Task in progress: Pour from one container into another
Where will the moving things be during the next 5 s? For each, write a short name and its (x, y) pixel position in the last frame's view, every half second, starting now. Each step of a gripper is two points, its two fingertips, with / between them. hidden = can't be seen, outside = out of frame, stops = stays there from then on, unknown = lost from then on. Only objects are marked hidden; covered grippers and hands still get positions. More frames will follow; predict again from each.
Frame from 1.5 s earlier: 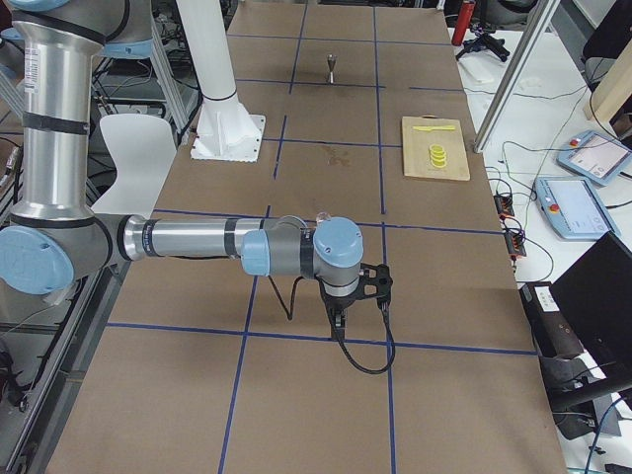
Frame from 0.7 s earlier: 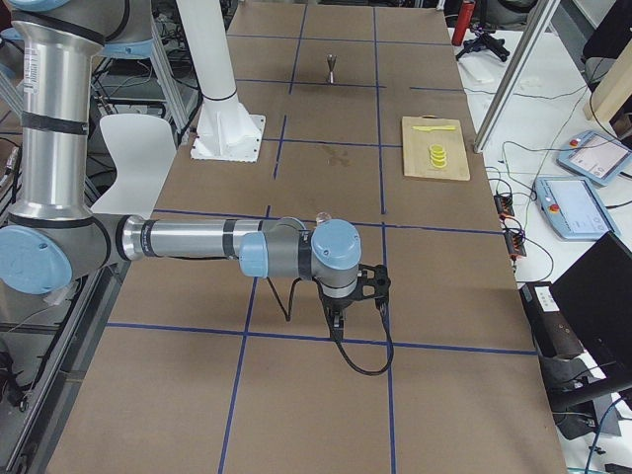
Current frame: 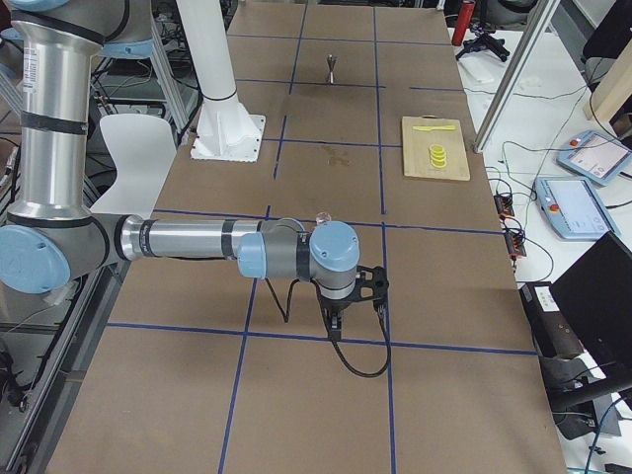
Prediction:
robot's left gripper: outside (364, 4)/(364, 4) (365, 17)/(362, 20) (365, 25)/(362, 30) (350, 25)/(348, 32) (328, 30)/(329, 38) (304, 49)/(309, 57) (292, 54)/(298, 64) (282, 61)/(288, 70) stops
robot's right gripper: (335, 297)/(335, 332) (332, 297)/(331, 333) (336, 286)/(336, 322) (339, 268)/(333, 301) (336, 249)/(333, 280) (335, 235)/(332, 264) (335, 228)/(333, 257) (342, 220)/(339, 248) (342, 220)/(339, 248) (317, 220)/(313, 247) (296, 204)/(290, 229)

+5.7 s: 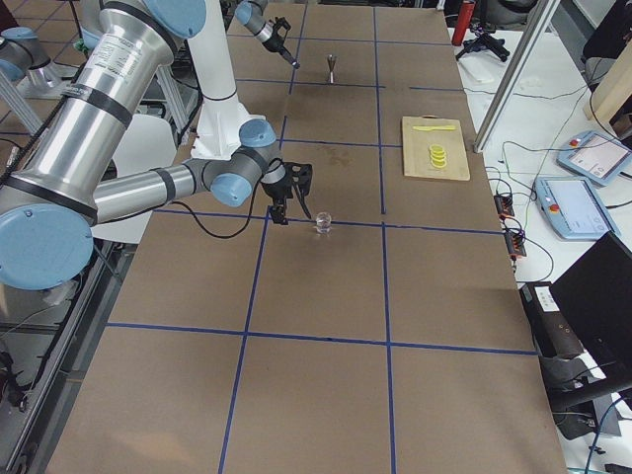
robot's left gripper: (293, 64)/(297, 70) (302, 60)/(306, 65) (307, 59)/(310, 65) (310, 59)/(314, 66) (312, 60)/(315, 69) (313, 61)/(316, 71) (316, 63)/(319, 73) (322, 61)/(325, 71) (324, 65)/(327, 75) (327, 64)/(331, 74) (329, 65)/(334, 76)

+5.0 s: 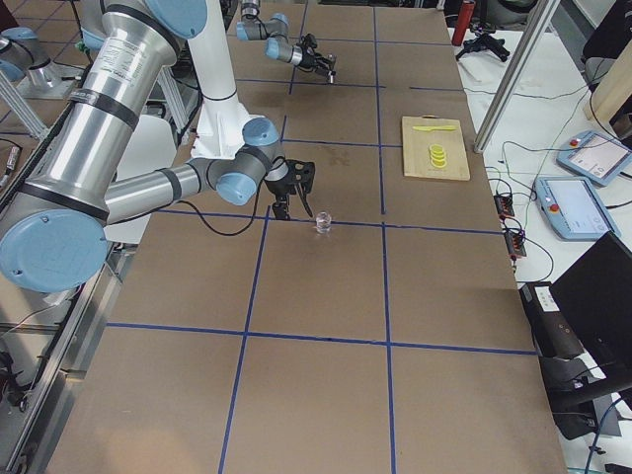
steel jigger: (331, 69) (331, 69) (331, 69) (331, 69) (331, 69) (332, 66) (335, 62) (338, 60) (342, 58) (340, 68) (337, 78)
robot's left gripper: (329, 65)/(334, 76) (332, 67)/(337, 76) (335, 68)/(338, 74) (335, 69)/(337, 75) (336, 71)/(337, 74) (337, 69)/(338, 72) (341, 65)/(342, 67) (346, 60)/(347, 62) (347, 65)/(347, 67) (348, 71)/(347, 73) (345, 77)/(344, 79)
robot's right gripper: (293, 195)/(287, 219) (293, 196)/(287, 220) (293, 197)/(288, 220) (293, 197)/(287, 221) (293, 199)/(288, 223) (294, 199)/(288, 223) (300, 203)/(295, 226) (306, 200)/(302, 222) stops

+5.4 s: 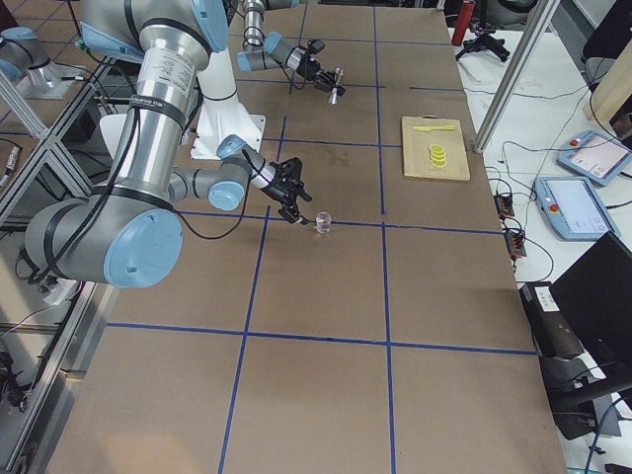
robot's right gripper: (310, 202)/(307, 223) (311, 208)/(309, 228) (310, 204)/(309, 223) (313, 207)/(312, 225) (314, 211)/(313, 229) (315, 213)/(315, 230) (318, 212)/(317, 230) (321, 213)/(319, 231) (321, 214)/(320, 232) (323, 213)/(321, 231) (326, 211)/(323, 230)

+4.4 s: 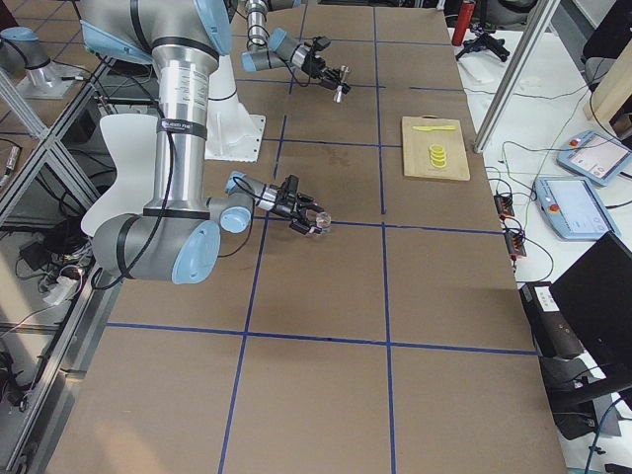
small clear glass cup: (323, 223) (323, 223) (323, 223) (323, 223) (323, 223) (324, 222) (325, 211) (326, 195) (329, 181) (332, 167) (337, 157)
steel jigger: (341, 84) (341, 84) (341, 84) (341, 84) (341, 84) (341, 84) (341, 83) (340, 85) (339, 87) (338, 91) (336, 96)
robot's left gripper: (348, 92)/(346, 94) (348, 92)/(346, 94) (348, 92)/(346, 94) (348, 92)/(346, 94) (348, 92)/(346, 94) (348, 92)/(346, 94) (348, 92)/(346, 93) (348, 91)/(346, 93) (347, 93)/(345, 95) (344, 99)/(342, 101) (343, 105)/(341, 107)
robot's right gripper: (323, 213)/(321, 231) (325, 212)/(323, 230) (327, 211)/(324, 230) (327, 215)/(325, 234) (329, 218)/(327, 232) (330, 220)/(329, 230) (331, 209)/(329, 219) (330, 195)/(330, 205) (330, 185)/(331, 193) (335, 164)/(337, 172) (341, 153)/(344, 160)

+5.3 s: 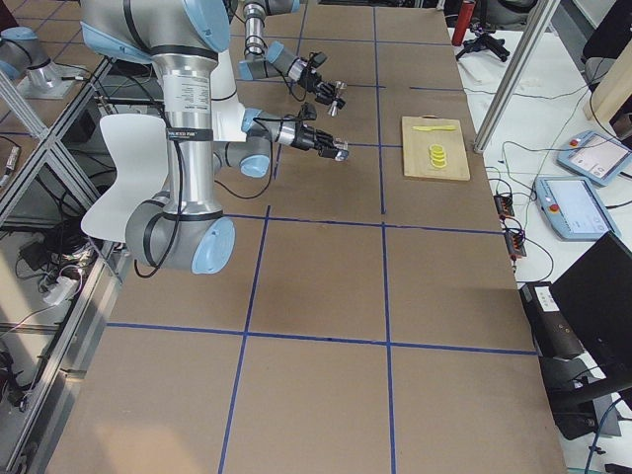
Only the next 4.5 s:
small clear glass cup: (341, 151) (346, 140) (349, 135) (350, 131) (349, 123) (349, 119) (348, 117) stops
steel jigger: (336, 99) (334, 102) (332, 107) (331, 113) (332, 115) (334, 118) (339, 120) stops
robot's left gripper: (343, 107)/(341, 109) (341, 110)/(339, 113) (337, 117)/(335, 120) (337, 123)/(334, 126) (339, 125)/(336, 127) (340, 127)/(337, 129) (346, 129)/(344, 131) stops
robot's right gripper: (345, 148)/(348, 155) (352, 136)/(355, 141) (354, 133)/(357, 136) (353, 133)/(358, 135) (351, 123)/(356, 125) (350, 119)/(356, 120) stops

